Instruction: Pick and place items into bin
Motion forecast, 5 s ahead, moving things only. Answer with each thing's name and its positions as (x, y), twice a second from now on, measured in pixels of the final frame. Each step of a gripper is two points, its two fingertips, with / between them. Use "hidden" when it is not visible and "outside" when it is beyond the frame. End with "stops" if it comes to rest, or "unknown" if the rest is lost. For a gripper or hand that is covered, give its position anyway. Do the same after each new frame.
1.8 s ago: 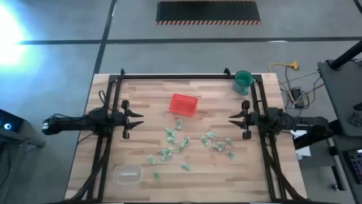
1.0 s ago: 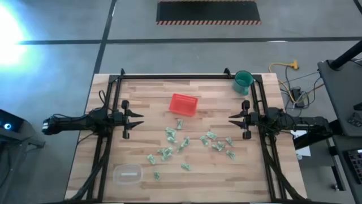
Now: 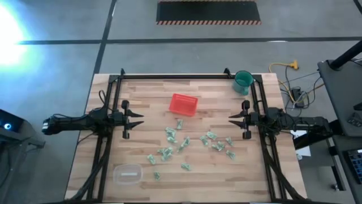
robot's left gripper: (144, 118)/(144, 122) (144, 118)/(144, 122) (144, 117)/(144, 121) (143, 114)/(144, 118) (137, 99)/(139, 103) (141, 104)/(142, 107) (148, 126)/(147, 130) (153, 125)/(152, 129) (159, 131)/(159, 134) (160, 147)/(159, 150) (162, 148)/(161, 152)
robot's right gripper: (229, 121)/(229, 118) (229, 121)/(229, 118) (229, 120)/(229, 118) (229, 121)/(228, 118) (226, 118)/(227, 115) (226, 120)/(226, 118) (224, 123)/(224, 121) (223, 127)/(222, 125) (220, 132)/(219, 130) stops

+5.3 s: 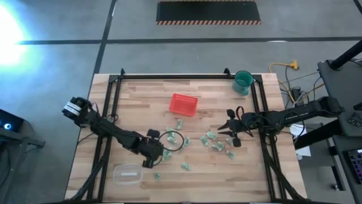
green wrapped candy: hidden hidden hidden (172, 116) (176, 111) (182, 103) (182, 107) stops
robot's left gripper: (161, 148)/(159, 155) (159, 149)/(158, 154) (159, 149)/(159, 149) (164, 124)/(164, 124) (173, 101)/(173, 101) (178, 100)/(178, 100) (178, 99)/(178, 104) (174, 115)/(173, 121) (164, 117)/(164, 123) stops
robot's right gripper: (218, 133)/(217, 130) (218, 133)/(218, 130) (218, 133)/(218, 131) (217, 131)/(217, 129) (217, 130)/(217, 128) (217, 130)/(217, 128) (216, 132)/(216, 130) (210, 137)/(209, 135) (208, 136)/(209, 131) (212, 138)/(213, 131) (213, 137)/(213, 134)

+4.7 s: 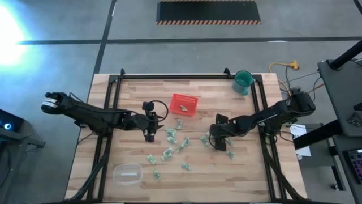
green wrapped candy: (212, 135) (211, 135) (203, 129) (192, 113) (183, 101) (182, 105) stops
robot's left gripper: (163, 118)/(164, 124) (163, 118)/(164, 124) (163, 118)/(164, 124) (163, 118)/(164, 124) (163, 118)/(163, 124) (164, 120)/(164, 126) (166, 129)/(166, 134) (169, 130)/(169, 135) (170, 130)/(169, 135) (170, 131)/(169, 134) (169, 133)/(169, 133)
robot's right gripper: (213, 138)/(213, 132) (213, 135)/(213, 135) (204, 127)/(204, 127) (191, 105)/(191, 105) (185, 101)/(185, 101) (186, 104)/(187, 98) (196, 121)/(196, 115) (206, 127)/(206, 122) stops

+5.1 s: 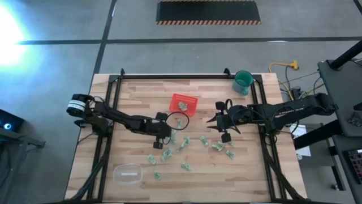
green wrapped candy: (173, 133) (177, 123) (180, 104) stops
robot's left gripper: (170, 132)/(170, 132) (178, 118)/(178, 118) (178, 98)/(178, 99) (177, 98)/(178, 102) (175, 108)/(175, 113) (171, 112)/(172, 117) stops
robot's right gripper: (207, 126)/(207, 123) (207, 126)/(207, 123) (207, 126)/(207, 123) (209, 130)/(208, 127) (210, 135)/(210, 132) (211, 145)/(210, 142) (213, 146)/(212, 144) (213, 147)/(213, 145) (213, 148)/(213, 145) (212, 145)/(212, 145) (202, 132)/(202, 132)

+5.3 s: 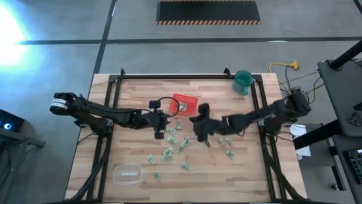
green wrapped candy: (170, 130) (170, 130) (170, 130) (170, 130) (170, 130) (170, 130) (171, 131) (171, 132) (171, 132) (174, 116) (178, 100)
robot's left gripper: (170, 116)/(170, 120) (168, 117)/(168, 121) (167, 117)/(168, 121) (166, 125)/(166, 129) (164, 139)/(164, 143) (167, 133)/(168, 137) (168, 125)/(168, 129) (168, 128)/(168, 132) (168, 129)/(168, 130) (170, 117)/(170, 117) (176, 96)/(176, 96)
robot's right gripper: (190, 117)/(190, 117) (189, 104)/(189, 104) (186, 102)/(186, 101) (189, 109)/(188, 104) (201, 125)/(200, 121) (203, 125)/(203, 121) (203, 125)/(202, 122) (203, 125)/(203, 122) (203, 125)/(203, 122) (204, 125)/(203, 123) (205, 127)/(205, 125)

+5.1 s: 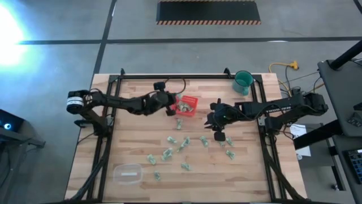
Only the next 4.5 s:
robot's left gripper: (175, 93)/(175, 93) (174, 90)/(175, 94) (172, 101)/(173, 105) (172, 106)/(173, 110) (170, 107)/(171, 111) (165, 108)/(166, 112) stops
robot's right gripper: (205, 128)/(205, 125) (205, 128)/(205, 126) (210, 136)/(209, 134) (209, 140)/(209, 136) (215, 142)/(216, 137) (217, 143)/(218, 139) (219, 142)/(220, 138) (220, 142)/(220, 139) (211, 139)/(211, 139) (199, 125)/(199, 125)

